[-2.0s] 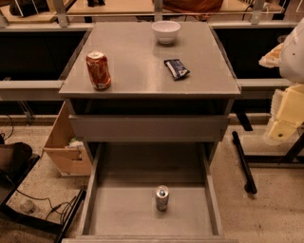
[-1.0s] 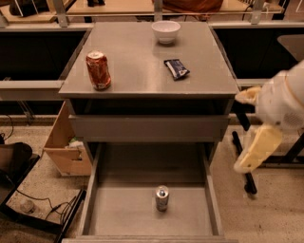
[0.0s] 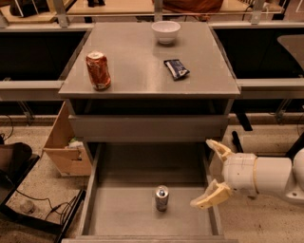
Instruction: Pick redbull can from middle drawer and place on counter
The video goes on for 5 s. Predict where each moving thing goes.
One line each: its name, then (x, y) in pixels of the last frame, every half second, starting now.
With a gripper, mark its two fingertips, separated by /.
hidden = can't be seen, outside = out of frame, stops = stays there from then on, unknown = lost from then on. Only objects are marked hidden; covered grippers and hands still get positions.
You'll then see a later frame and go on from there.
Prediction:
silver and blue Red Bull can: (162, 198) (162, 198) (162, 198) (162, 198) (162, 198) (162, 198) (162, 198) (162, 199) (162, 200) (166, 193) (171, 186)
robot gripper with yellow fingers: (207, 141)/(191, 204) (206, 142)/(187, 202) (195, 144)/(176, 201) (181, 147)/(164, 201) (171, 150)/(159, 202) (166, 155)/(155, 205) (167, 163)/(155, 211) (164, 173)/(153, 214) (153, 183)/(149, 205) (156, 177)/(153, 195) (159, 171)/(158, 186)

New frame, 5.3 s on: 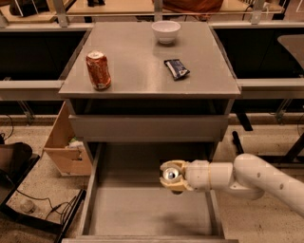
silver and blue Red Bull can: (174, 181) (183, 150) (190, 115) (194, 89) (194, 80) (180, 43) (169, 25) (159, 18) (152, 14) (136, 19) (129, 22)
robot gripper with yellow fingers: (161, 167)/(161, 179) (166, 134)/(166, 147) (171, 95)/(170, 109) (175, 67)/(173, 81) (175, 57)/(172, 71) (164, 19)/(160, 30) (156, 4)/(151, 11) (148, 1)/(144, 4) (142, 0)/(138, 0) (126, 0)/(123, 3) (118, 1)/(114, 6)

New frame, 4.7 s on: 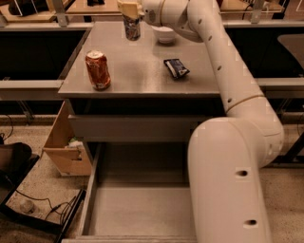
silver and blue Red Bull can: (131, 20) (127, 23) (126, 28) (124, 31) (126, 34) (126, 37) (127, 39) (127, 40) (126, 43) stops
robot gripper with yellow fingers: (121, 0)/(118, 4) (116, 2)/(113, 7) (116, 8)/(113, 12) (116, 11)/(112, 16) (117, 14)/(112, 19) (117, 16)/(112, 22) (118, 19)/(113, 24) (119, 18)/(111, 26) (124, 17)/(106, 31) (136, 13)/(104, 35) (138, 8)/(104, 30)

